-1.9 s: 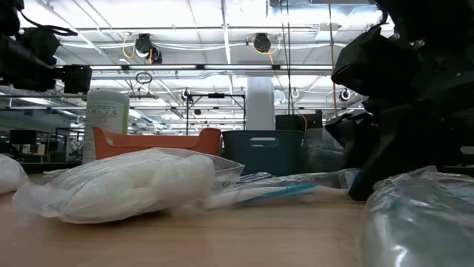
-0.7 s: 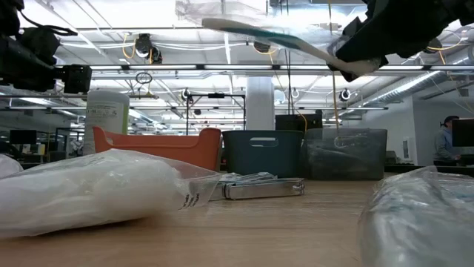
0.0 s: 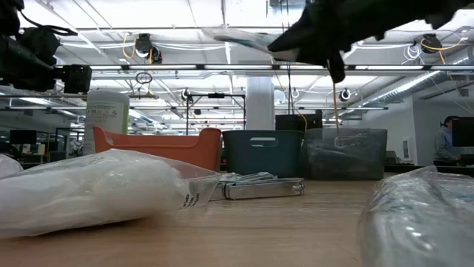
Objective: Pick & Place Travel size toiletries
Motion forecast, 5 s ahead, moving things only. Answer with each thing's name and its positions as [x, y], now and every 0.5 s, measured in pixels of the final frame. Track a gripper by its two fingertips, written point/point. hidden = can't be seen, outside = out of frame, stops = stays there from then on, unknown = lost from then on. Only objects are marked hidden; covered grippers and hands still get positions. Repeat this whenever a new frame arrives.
wrapped blue and white toothbrush: [258, 42] [250, 82] [248, 92] hidden hidden hidden hidden hidden hidden hidden hidden
wrapped green and white toothbrush: [416, 221] [416, 221] [416, 221] [416, 221] [416, 221] [416, 221] [386, 216] [355, 211] [333, 208] [342, 211] [329, 210]
wrapped light blue and white toothbrush: [455, 197] [455, 197] [455, 197] [455, 197] [455, 197] [455, 197] [455, 197] [455, 197] [455, 197] [455, 197] [419, 202]
robot's right gripper: [274, 44]/[276, 50] [269, 87]/[272, 90] [273, 97]/[278, 100] [271, 97]/[280, 101] [258, 57]/[258, 74] outside [431, 1]/[362, 47] [402, 148]/[353, 149] [338, 103]/[325, 104] [447, 63]/[387, 85] [440, 154]/[387, 153]

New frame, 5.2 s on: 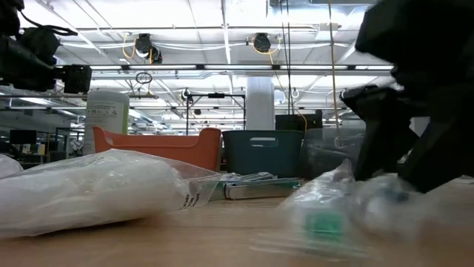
wrapped green and white toothbrush: [320, 209] [265, 197] stops
wrapped light blue and white toothbrush: [394, 205] [385, 197] [441, 208] [433, 180] [409, 143] [385, 106] [307, 58] [247, 42] [232, 71] [246, 96] [259, 121]
robot's right gripper: [386, 162]/[359, 157] [443, 193]/[413, 191] outside/[430, 191] [450, 192]/[420, 188] [452, 186]/[444, 185] [441, 93]/[435, 95] outside/[306, 2] [233, 37]/[233, 38] [243, 83]/[244, 84] [262, 111]/[263, 111] [266, 117]/[269, 117]

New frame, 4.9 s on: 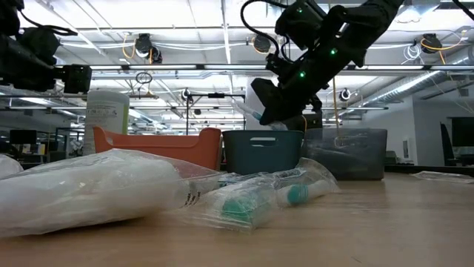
wrapped green and white toothbrush: [265, 197] [265, 197] [265, 197] [265, 197] [265, 197] [267, 197] [293, 197] [315, 198] [329, 198] [314, 162] [282, 103]
wrapped light blue and white toothbrush: [258, 116] [264, 142] hidden hidden hidden hidden hidden hidden hidden hidden hidden
robot's right gripper: [266, 117]/[269, 117] [265, 117]/[271, 117] [258, 117]/[265, 118] [232, 81]/[235, 90] [294, 50]/[270, 65] [323, 161]/[291, 156] [384, 214]/[347, 204] [449, 235]/[392, 221] [396, 218]/[368, 208] [372, 202]/[369, 202] [316, 93]/[315, 93]

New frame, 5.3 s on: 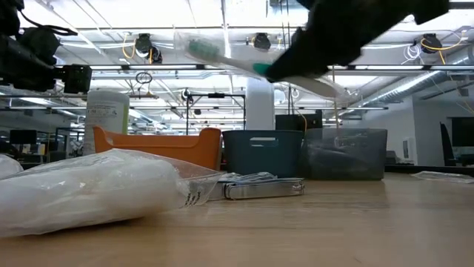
wrapped green and white toothbrush: [263, 68] [246, 83] [258, 99] [268, 111] hidden hidden hidden hidden hidden hidden hidden
robot's left gripper: [55, 87]/[80, 89] [55, 87]/[80, 89] [55, 87]/[80, 89] [55, 87]/[80, 89] [55, 87]/[80, 89] [55, 87]/[80, 89] [55, 87]/[80, 89] [55, 87]/[80, 89] [57, 82]/[78, 94] [62, 80]/[79, 96] [62, 80]/[79, 95]
robot's right gripper: [272, 61]/[271, 63] [241, 75]/[242, 77] [264, 110]/[265, 111] [266, 106]/[267, 108] [263, 102]/[270, 110] [262, 33]/[259, 52] outside outside [358, 40]/[351, 48] [359, 64]/[352, 71] [359, 59]/[352, 65]

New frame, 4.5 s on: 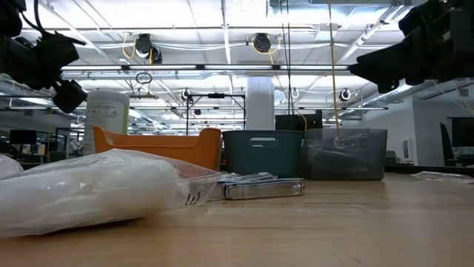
white plastic-wrapped packet: [6, 174] [6, 174] [6, 174] [6, 174] [6, 174] [6, 174] [6, 174] [13, 172] [31, 157] [104, 86] [164, 50]
robot's left gripper: [62, 80]/[79, 96] [62, 80]/[79, 95] [76, 76]/[92, 91] [123, 61]/[124, 44] [128, 77]/[120, 49] [96, 75]/[83, 37] outside outside [11, 177]/[5, 175] [112, 84]/[112, 83] [170, 46]/[172, 45]

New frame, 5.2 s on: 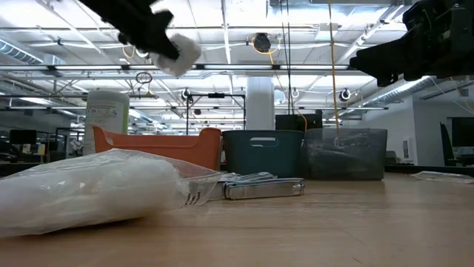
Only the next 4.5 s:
white plastic-wrapped packet: [176, 55] [178, 95] [180, 128] hidden hidden hidden hidden hidden hidden hidden
robot's left gripper: [177, 56]/[179, 56] [182, 113]/[184, 113] [182, 119]/[190, 122] [153, 109]/[156, 106] outside outside outside outside [55, 93]/[54, 91] [162, 22]/[164, 20]

